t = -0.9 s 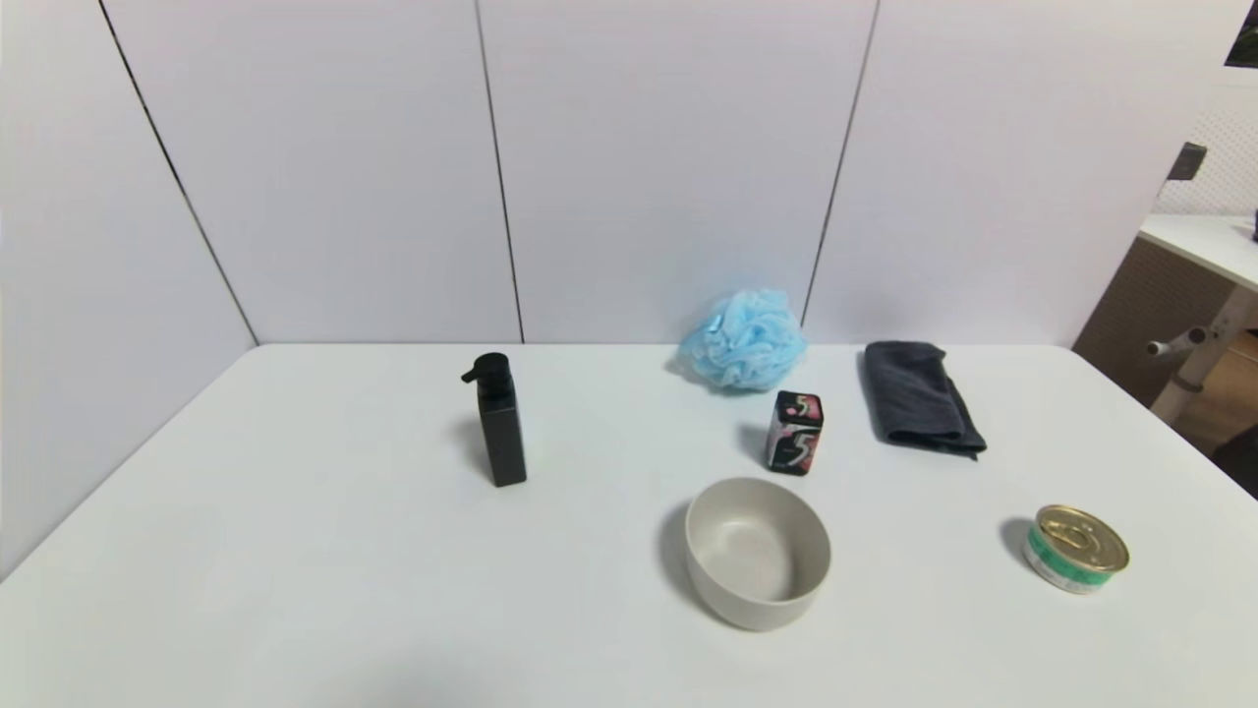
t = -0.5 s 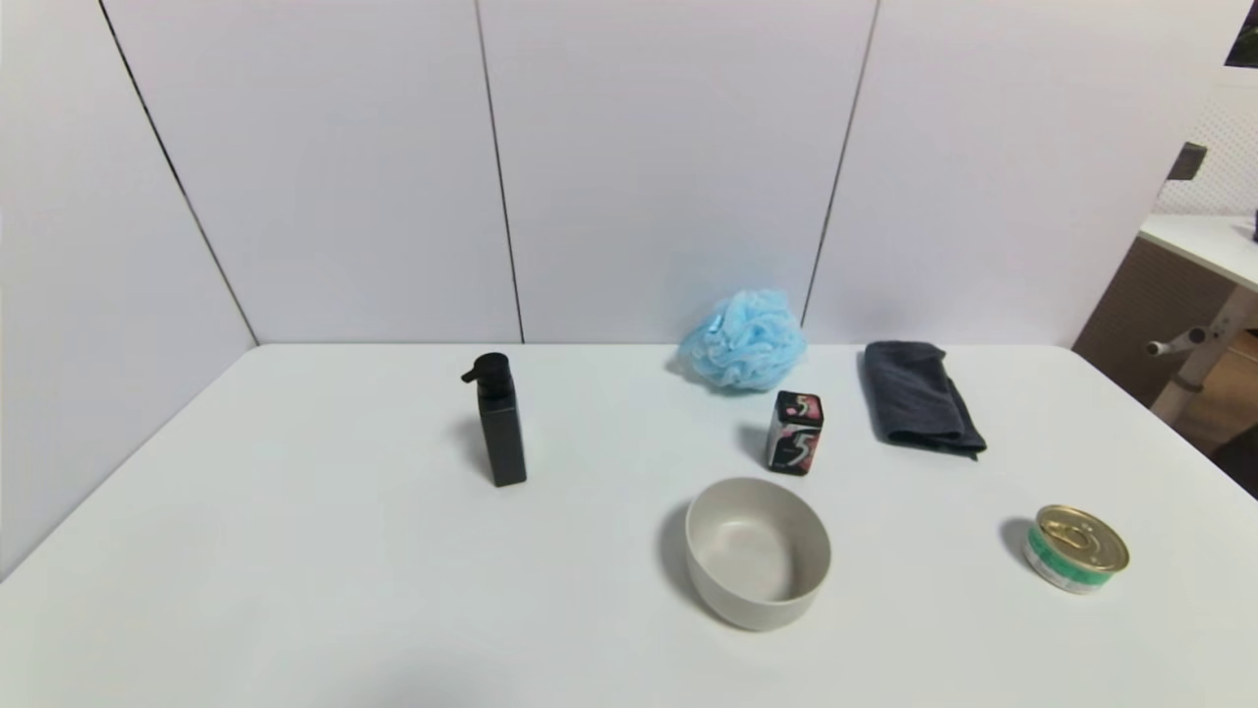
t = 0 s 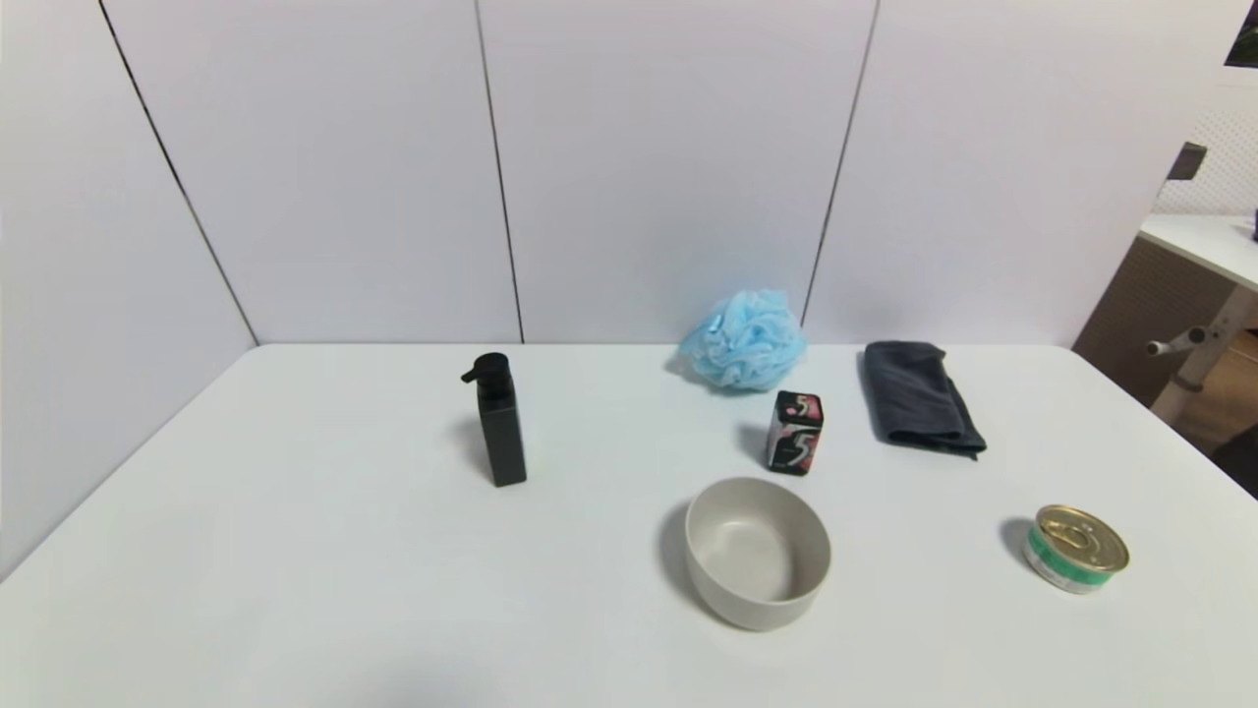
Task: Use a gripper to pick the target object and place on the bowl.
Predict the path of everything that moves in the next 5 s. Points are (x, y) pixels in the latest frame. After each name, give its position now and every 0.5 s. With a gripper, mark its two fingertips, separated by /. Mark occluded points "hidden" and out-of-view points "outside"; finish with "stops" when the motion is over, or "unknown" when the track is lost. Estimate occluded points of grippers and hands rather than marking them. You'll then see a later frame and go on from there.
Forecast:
light blue bath pouf: (743, 340) (743, 340) (743, 340) (743, 340) (743, 340) (743, 340) (748, 342) (747, 341) (741, 309) (780, 338) (835, 390)
black robot gripper: outside outside outside (968, 104)/(974, 97) (754, 212)/(760, 206) (702, 309)/(711, 302) (710, 341)/(728, 325) (721, 349)/(730, 340) (735, 310)/(741, 304) (792, 336)/(798, 329) (863, 388)/(869, 381)

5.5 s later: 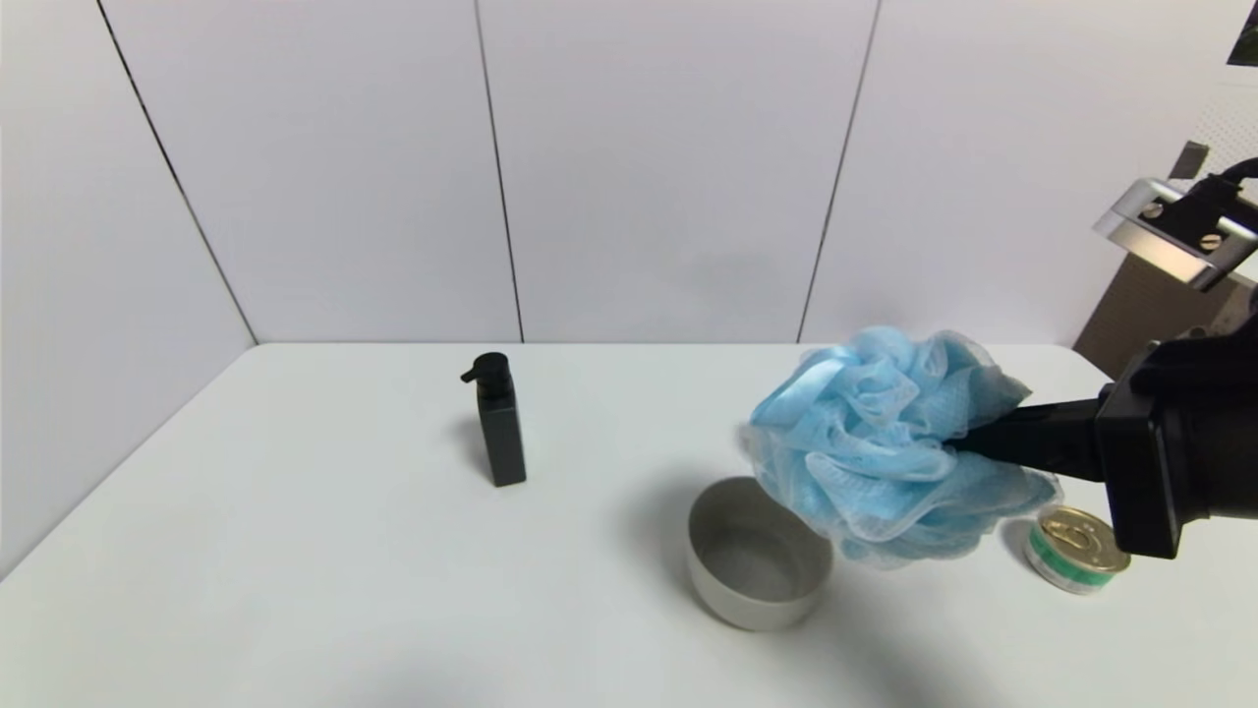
light blue bath pouf: (894, 446) (822, 469) (767, 476) (763, 466) (745, 486) (747, 499) (748, 512) stops
black robot gripper: (940, 444)/(946, 437) (868, 468)/(875, 459) (808, 476)/(816, 468) (801, 467)/(810, 457) (786, 476)/(812, 442) (959, 400)/(950, 352) (1132, 324)/(1089, 261) outside outside outside outside

